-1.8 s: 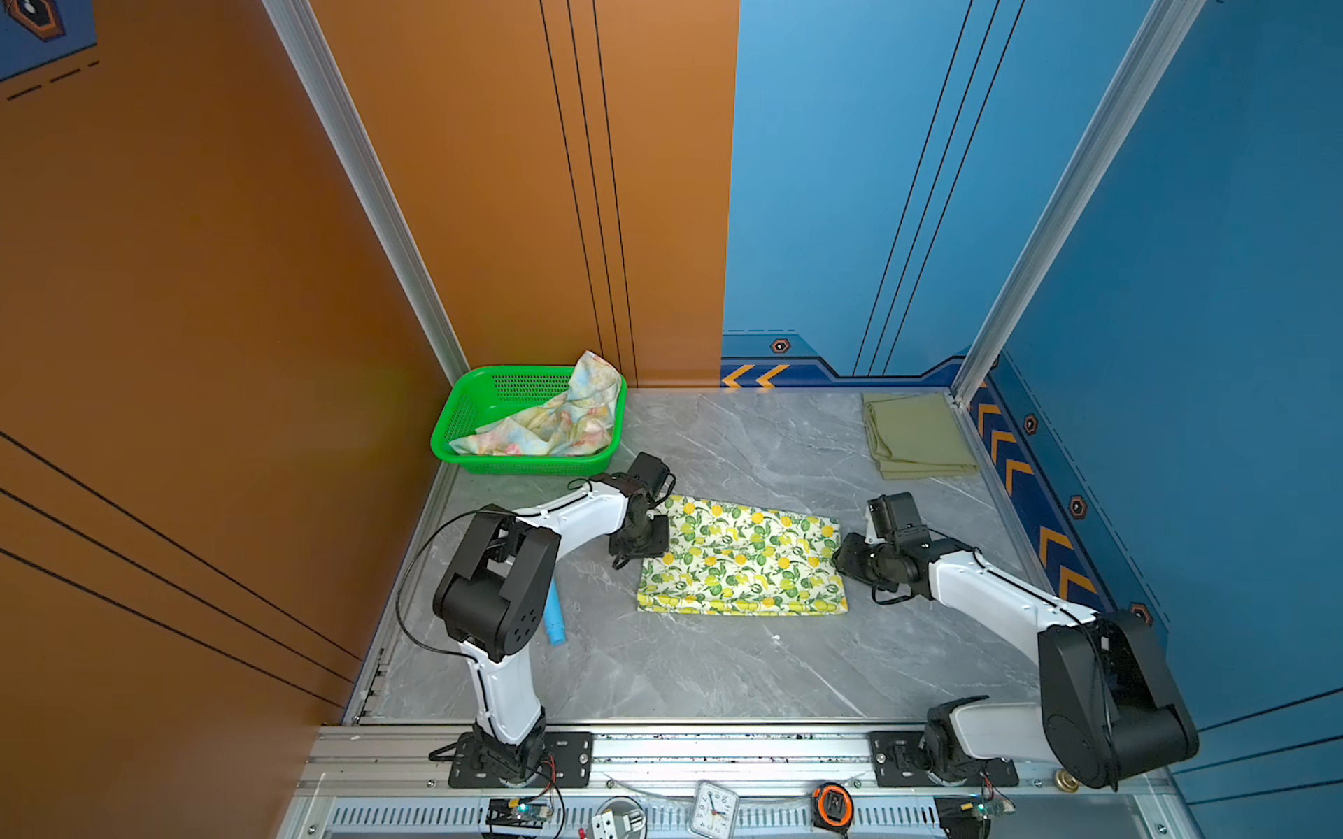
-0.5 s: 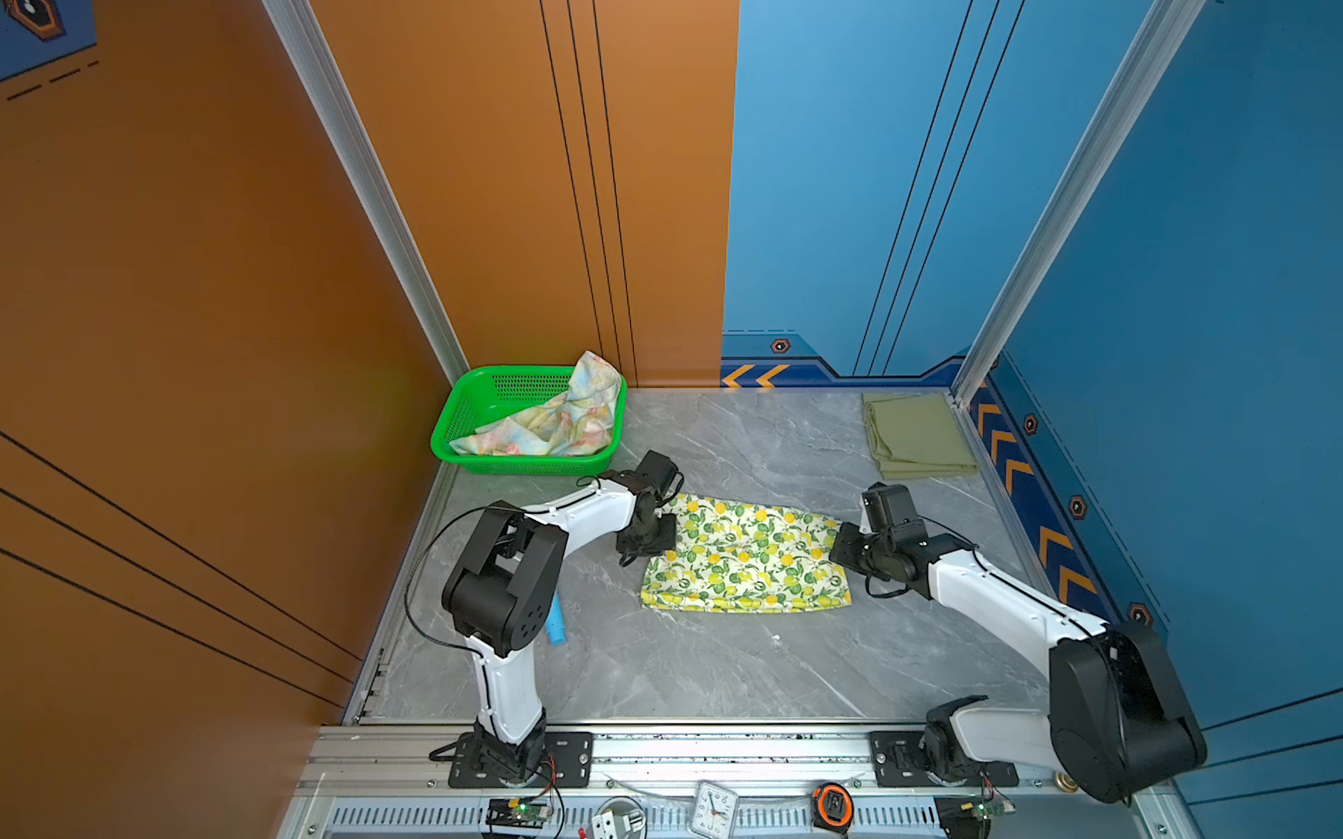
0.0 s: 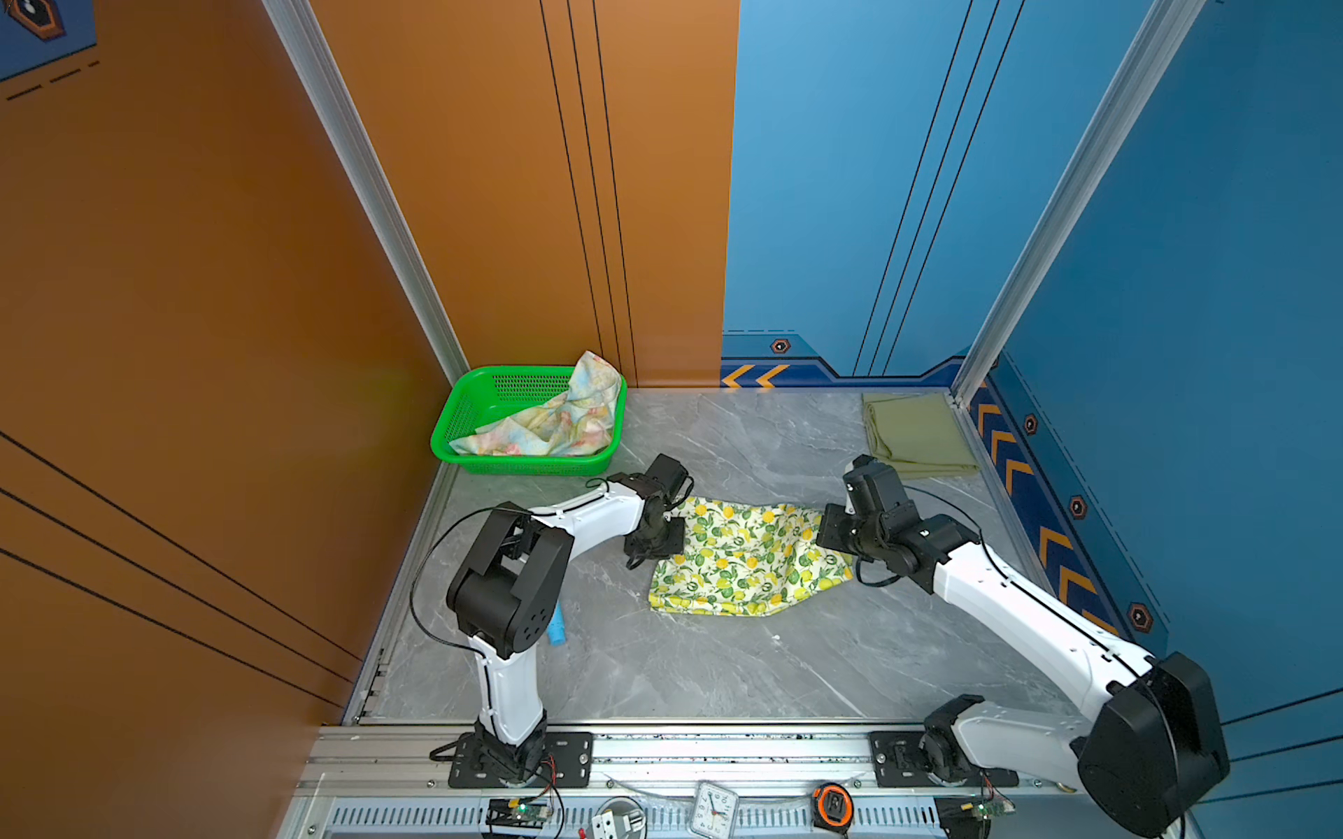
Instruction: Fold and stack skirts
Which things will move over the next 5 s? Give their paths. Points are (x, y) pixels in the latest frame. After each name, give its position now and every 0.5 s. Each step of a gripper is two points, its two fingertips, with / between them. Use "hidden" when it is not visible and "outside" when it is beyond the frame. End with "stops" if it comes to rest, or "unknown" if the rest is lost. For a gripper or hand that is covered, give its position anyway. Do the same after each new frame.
lemon print skirt: (749, 556) (751, 560) (752, 563) (753, 566) (753, 561) (750, 557) (727, 563) (712, 565) (718, 561) (728, 560) (734, 559)
robot's right gripper: (825, 525)/(826, 525) (842, 552)/(861, 558) (845, 571)/(871, 582) (836, 578)/(853, 585) (837, 575)/(838, 576) (830, 530)/(832, 531) (752, 519)/(753, 519) (698, 530)/(726, 531) (728, 528)/(759, 530) (717, 537)/(748, 537) (702, 541)/(731, 539)

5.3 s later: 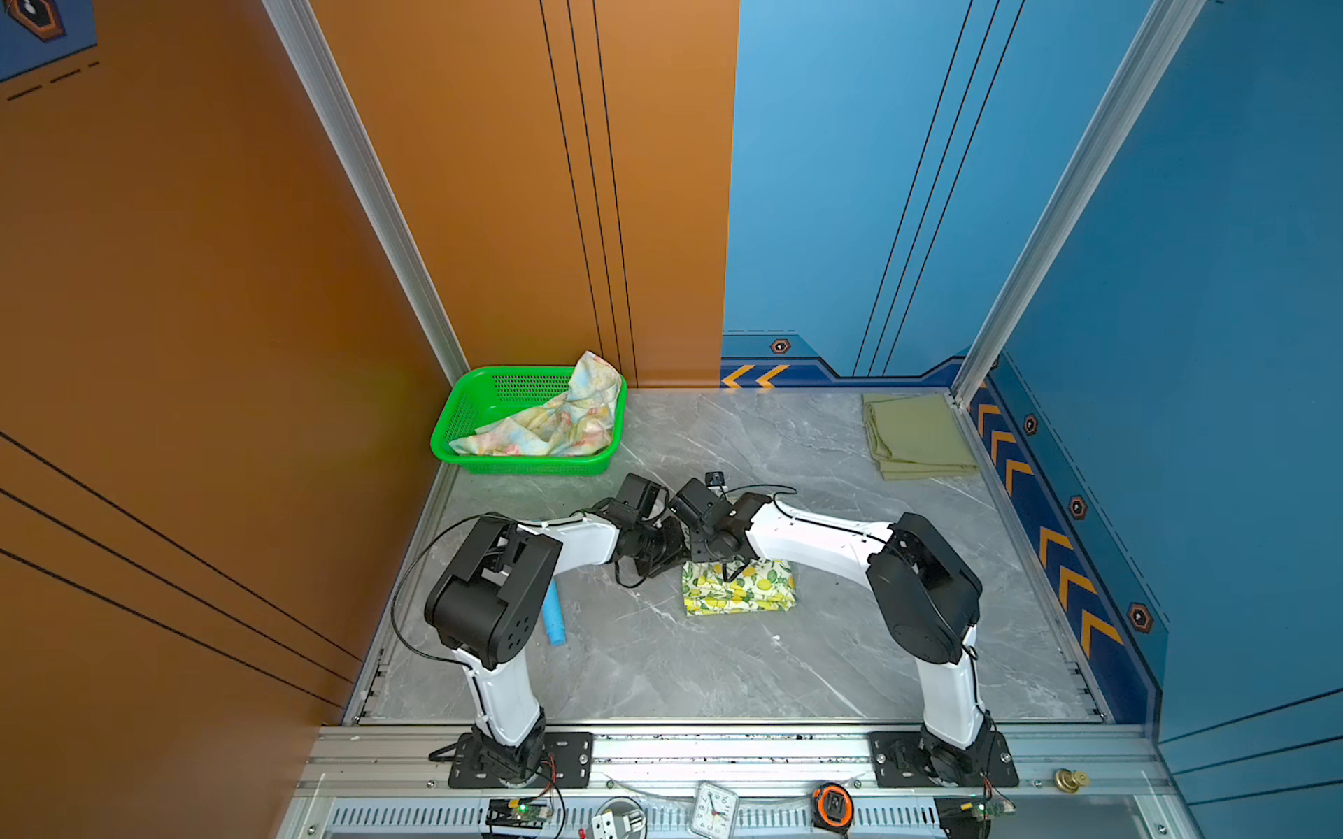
robot's left gripper: (690, 557)/(691, 556) (686, 555)/(687, 554) (686, 555)/(687, 554) (686, 554)/(687, 554) (684, 553)/(685, 552) (681, 553)/(686, 549) (649, 555)/(670, 540) (699, 516)/(724, 514) (699, 550)/(719, 549) (698, 551)/(703, 550) (678, 552)/(697, 548)
robot's right gripper: (702, 543)/(727, 542) (713, 546)/(714, 546) (711, 540)/(712, 540) (696, 541)/(697, 541) (692, 546)/(702, 546) (706, 525)/(728, 527) (743, 514)/(765, 518) (799, 511)/(818, 518) (811, 516)/(830, 524) (761, 520)/(776, 522) (726, 537)/(732, 537)

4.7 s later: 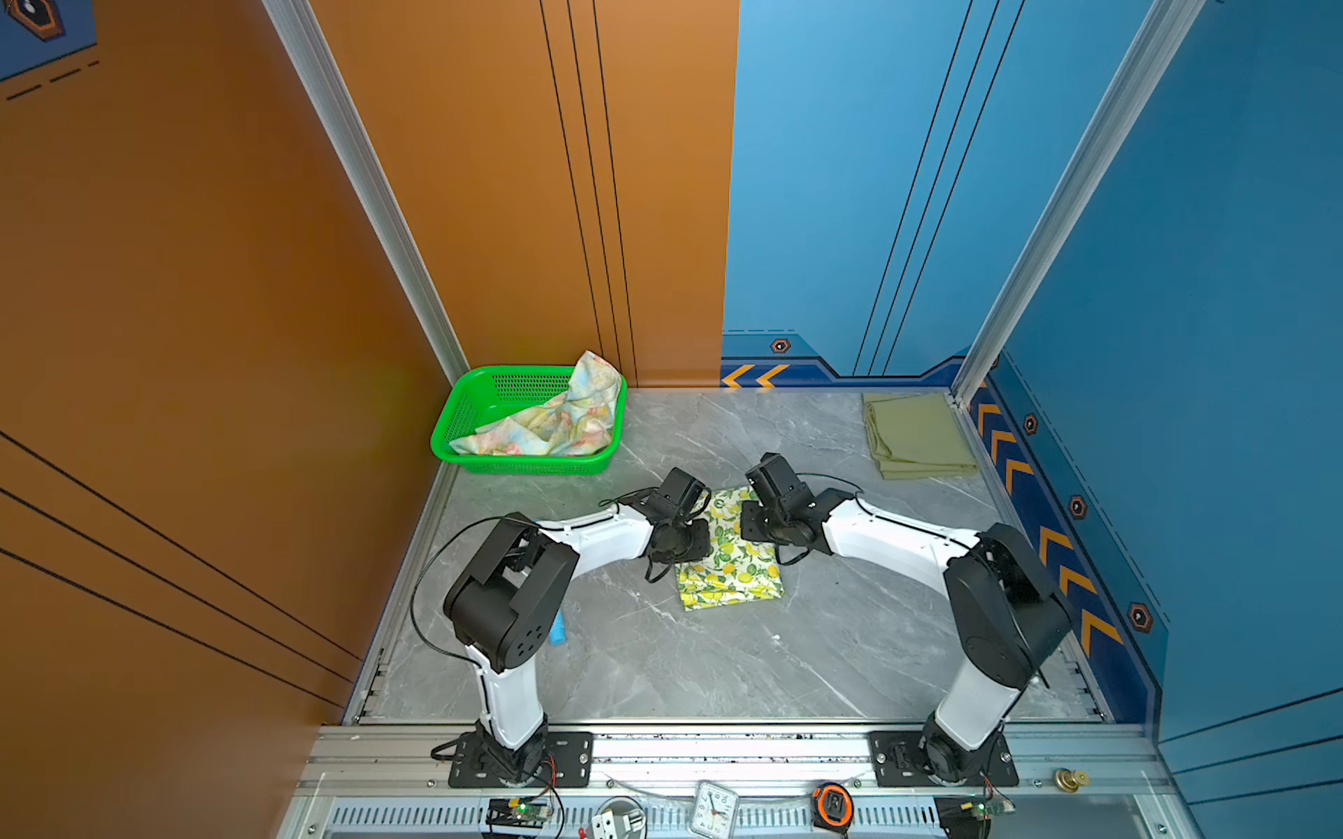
robot's left gripper: (696, 551)/(703, 550) (674, 549)/(693, 545) (668, 545)/(687, 540) (647, 541)/(656, 537) (655, 543)/(655, 542) (659, 539)/(659, 539) (660, 538)/(660, 538) (653, 541)/(660, 538) (653, 507)/(675, 500) (644, 533)/(674, 530) (659, 539)/(675, 538)
robot's right gripper: (745, 522)/(756, 523) (718, 540)/(724, 540) (723, 540)/(729, 540) (722, 538)/(728, 538) (718, 531)/(724, 531) (702, 539)/(708, 540) (679, 534)/(684, 535) (693, 513)/(704, 516) (743, 493)/(758, 497) stops

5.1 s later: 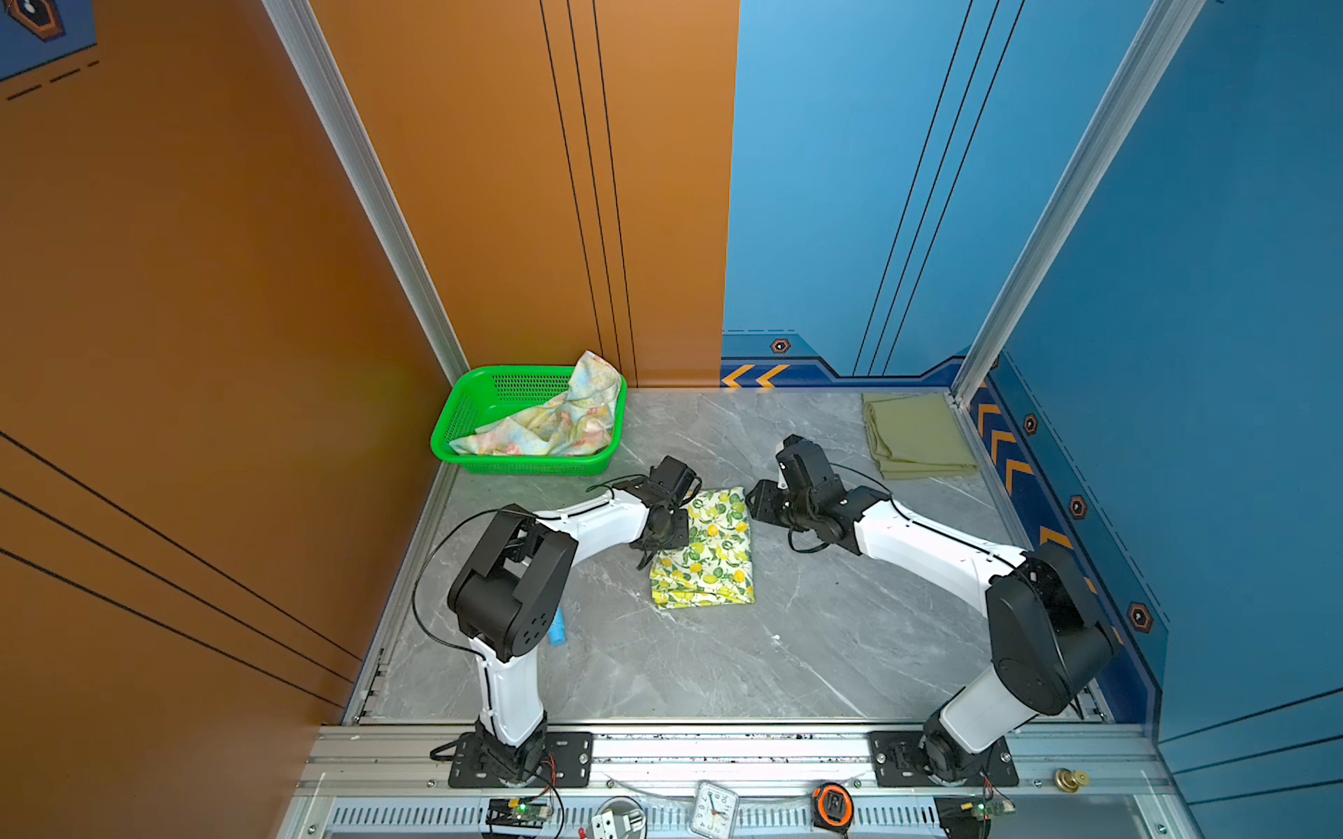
robot's left gripper: (663, 539)/(672, 538) (661, 540)/(665, 539) (665, 539)/(669, 538) (666, 539)/(669, 539) (669, 542)/(673, 542) (668, 543)/(672, 542) (667, 541)/(670, 540) (666, 541)/(670, 540) (665, 542)/(669, 540) (676, 549)/(678, 546) (696, 570)/(720, 553)
robot's right gripper: (746, 500)/(763, 504) (736, 517)/(754, 519) (724, 517)/(735, 518) (726, 503)/(739, 504) (724, 493)/(737, 493) (736, 493)/(751, 494) (738, 553)/(752, 551) (738, 586)/(751, 584) (731, 549)/(745, 548) (770, 510)/(796, 513) (791, 526)/(819, 538)

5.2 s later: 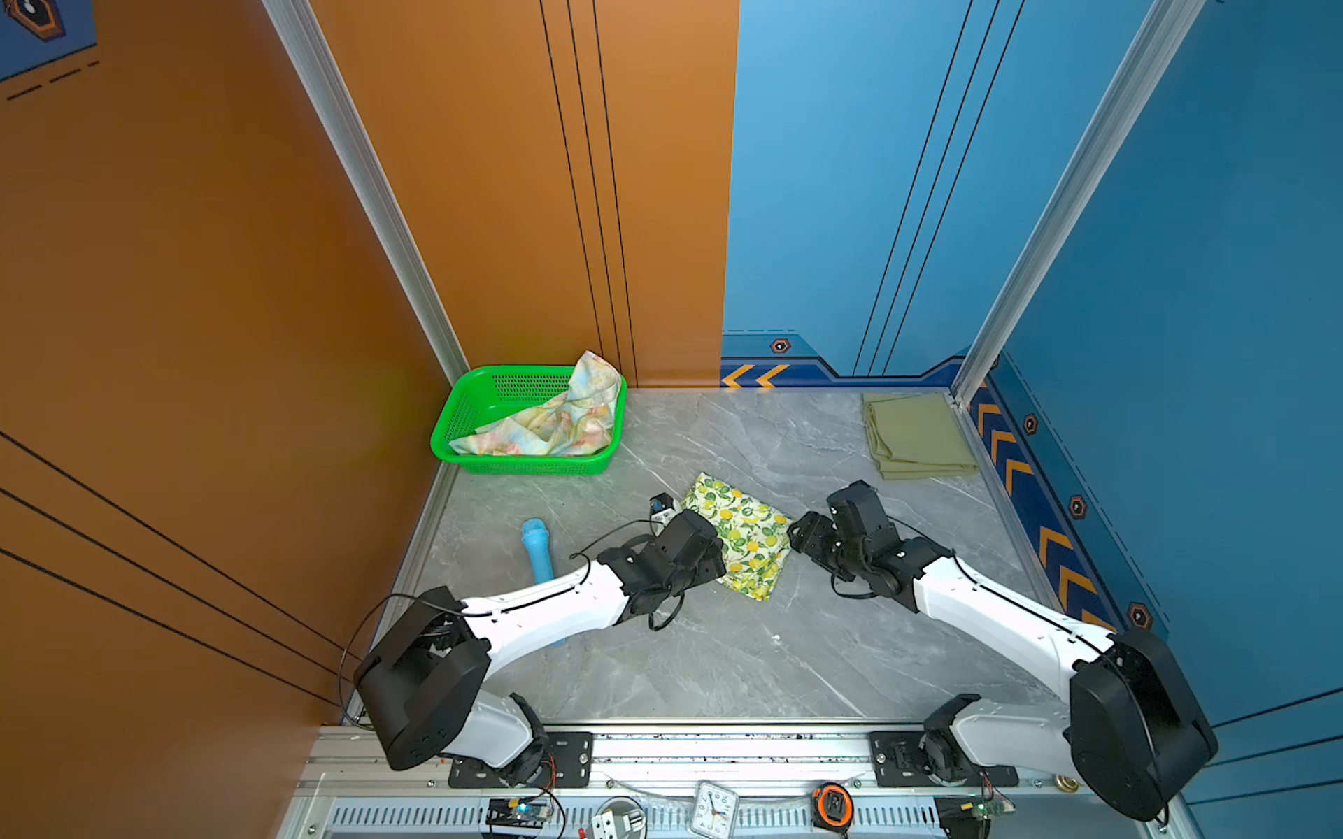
lemon print skirt: (726, 537) (728, 539) (729, 539) (730, 539) (730, 537) (731, 533) (763, 499) (815, 451) (867, 402) (882, 392) (889, 391)
robot's left gripper: (688, 564)/(720, 552) (672, 512)/(707, 509) (670, 529)/(702, 530) (670, 533)/(701, 534) (671, 533)/(700, 534) (673, 533)/(701, 534) (666, 500)/(703, 494) (664, 482)/(701, 474) stops
robot's right gripper: (789, 531)/(817, 549) (767, 538)/(794, 561) (763, 544)/(790, 568) (753, 546)/(776, 570) (745, 536)/(758, 558) (750, 543)/(750, 544) (752, 465)/(753, 466) (829, 400)/(830, 401) (897, 365)/(897, 367) (946, 334)/(946, 336) (935, 343)/(936, 344)

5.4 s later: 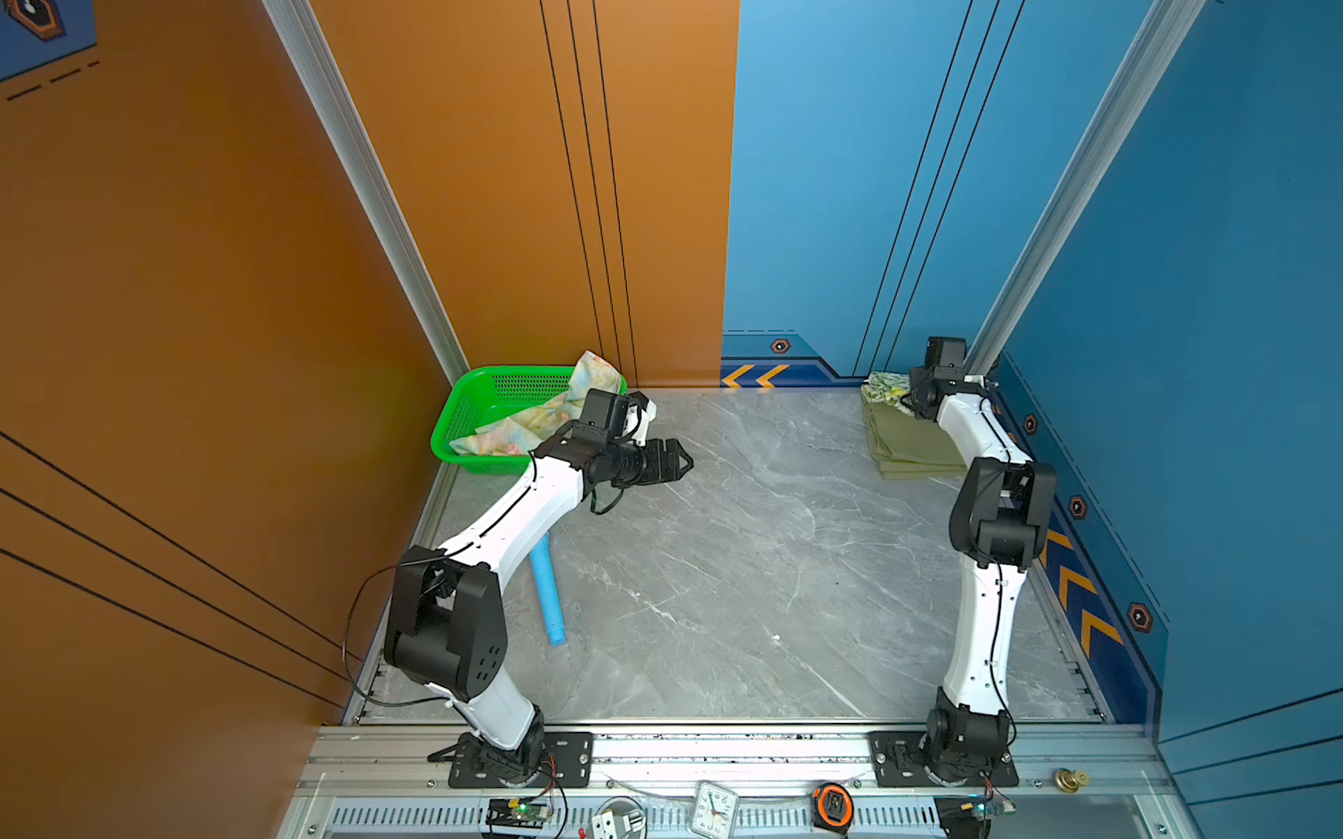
lemon print skirt: (894, 390) (900, 408) (906, 425) (912, 432) stops
pastel floral skirt: (554, 417) (554, 417) (554, 417) (554, 417) (554, 417) (555, 417) (561, 406) (614, 396) (773, 515) (753, 604) (753, 604)
robot's left gripper: (658, 471)/(694, 465) (654, 468)/(690, 462) (643, 468)/(680, 462) (604, 463)/(651, 455) (531, 432)/(576, 418) (498, 438)/(534, 419) (537, 394)/(537, 394) (654, 283)/(655, 283) (703, 401)/(704, 401) (661, 455)/(700, 449) (659, 496)/(699, 498)
robot's right gripper: (926, 386)/(926, 387) (936, 388)/(936, 389) (920, 424)/(927, 455) (937, 428)/(967, 472) (791, 472)/(837, 483) (744, 486)/(789, 486) (753, 469)/(799, 472) (842, 449)/(888, 466) (871, 470)/(915, 490) (822, 514)/(867, 525) (760, 536)/(796, 541)

